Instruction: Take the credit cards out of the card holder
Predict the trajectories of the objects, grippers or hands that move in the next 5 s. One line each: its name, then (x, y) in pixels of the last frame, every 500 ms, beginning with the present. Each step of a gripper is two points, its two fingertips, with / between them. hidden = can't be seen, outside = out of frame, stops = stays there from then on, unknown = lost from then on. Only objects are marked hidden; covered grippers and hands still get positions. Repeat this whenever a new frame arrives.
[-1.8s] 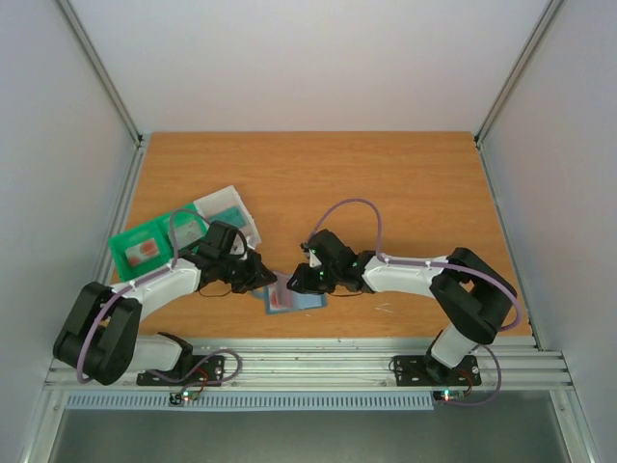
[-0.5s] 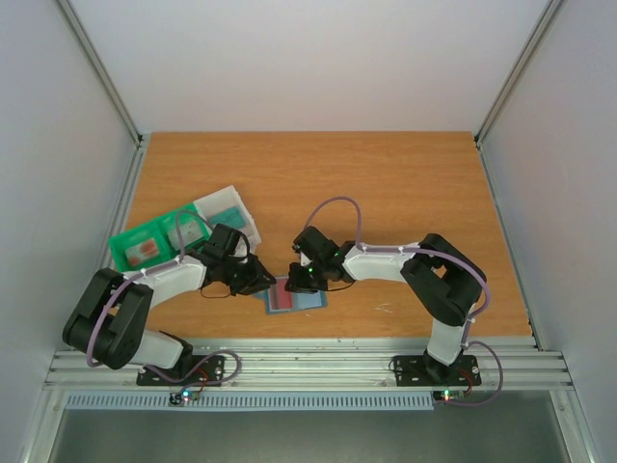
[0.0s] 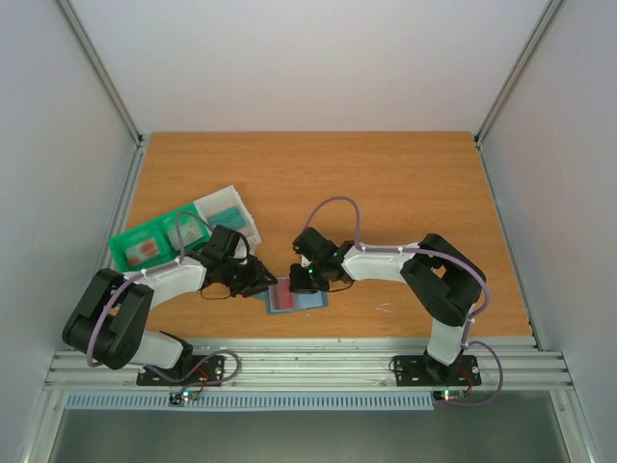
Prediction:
robot's right gripper: (292, 289)/(292, 289) (291, 290)/(291, 290) (291, 289)/(291, 289) (299, 281)/(306, 279) (302, 283)/(307, 281) (296, 291)/(299, 290) stops

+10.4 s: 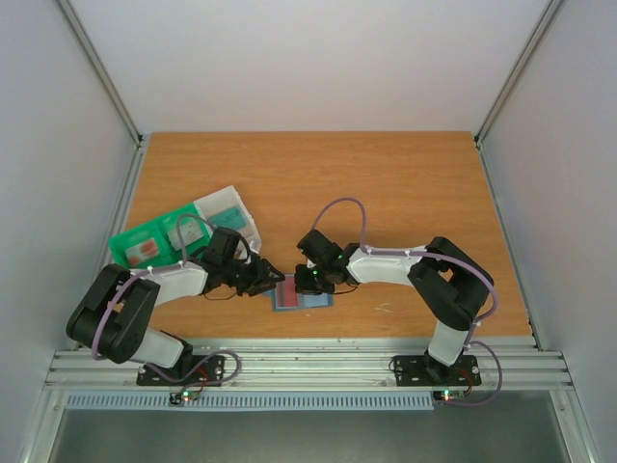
robot's left gripper: (279, 285)/(287, 279) (276, 288)/(284, 282) (278, 287)/(286, 281) (281, 283)/(286, 279) (288, 287)/(291, 285) (293, 284)/(296, 281) (297, 281)/(301, 279) stops

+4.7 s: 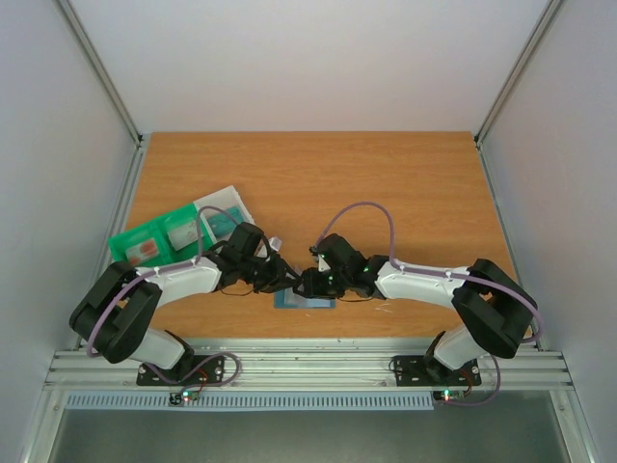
robot's left gripper: (298, 284)/(303, 281) (297, 285)/(303, 281) (295, 285)/(302, 282) (296, 284)/(304, 279) (296, 284)/(305, 278) (287, 278)/(298, 271) (282, 285)/(294, 277) (285, 285)/(297, 276) (285, 283)/(297, 275) (287, 281)/(299, 272) (297, 278)/(306, 270)
robot's right gripper: (294, 294)/(303, 290) (296, 293)/(302, 290) (302, 292)/(307, 290) (311, 287)/(316, 285) (310, 288)/(315, 286) (305, 287)/(308, 286) (300, 287)/(302, 287) stops

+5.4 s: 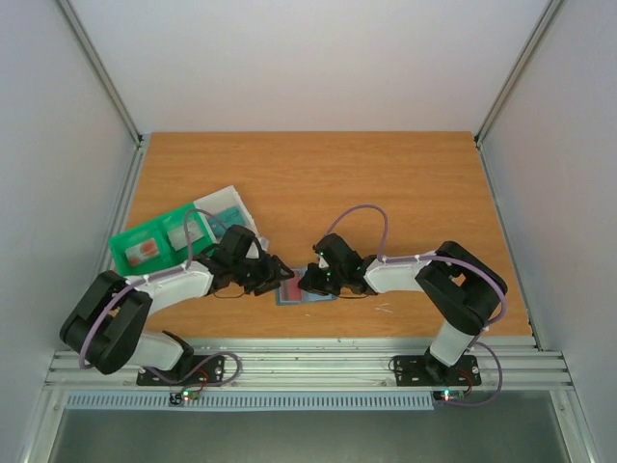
robot's left gripper: (284, 284)/(296, 275) (280, 285)/(293, 277) (282, 286)/(295, 278) (283, 285)/(296, 277) (292, 282)/(299, 277) (295, 278)/(301, 274) (299, 279)/(305, 275) (302, 277)/(308, 272) stops
robot's right gripper: (299, 287)/(300, 287) (299, 287)/(300, 287) (299, 287)/(300, 287) (299, 288)/(300, 287) (299, 288)/(302, 288) (299, 290)/(306, 288) stops

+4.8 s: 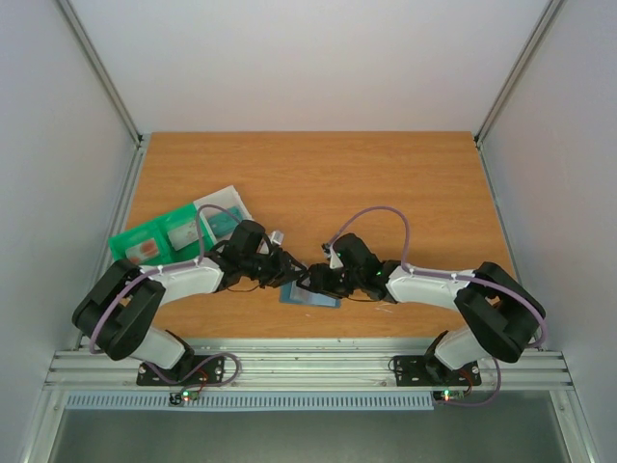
robot's left gripper: (303, 276)/(309, 272) (303, 276)/(309, 272) (303, 276)/(309, 272) (299, 278)/(307, 272) (297, 282)/(307, 275) (294, 285)/(306, 277) (296, 285)/(306, 278) (302, 280)/(308, 276) (307, 276)/(309, 275) stops
robot's right gripper: (298, 289)/(310, 286) (301, 289)/(309, 287) (309, 290)/(314, 289) (310, 287)/(314, 286) (314, 288)/(315, 288) (314, 288)/(315, 288) (314, 288)/(315, 288) (312, 287)/(313, 287) (308, 285)/(312, 284) stops

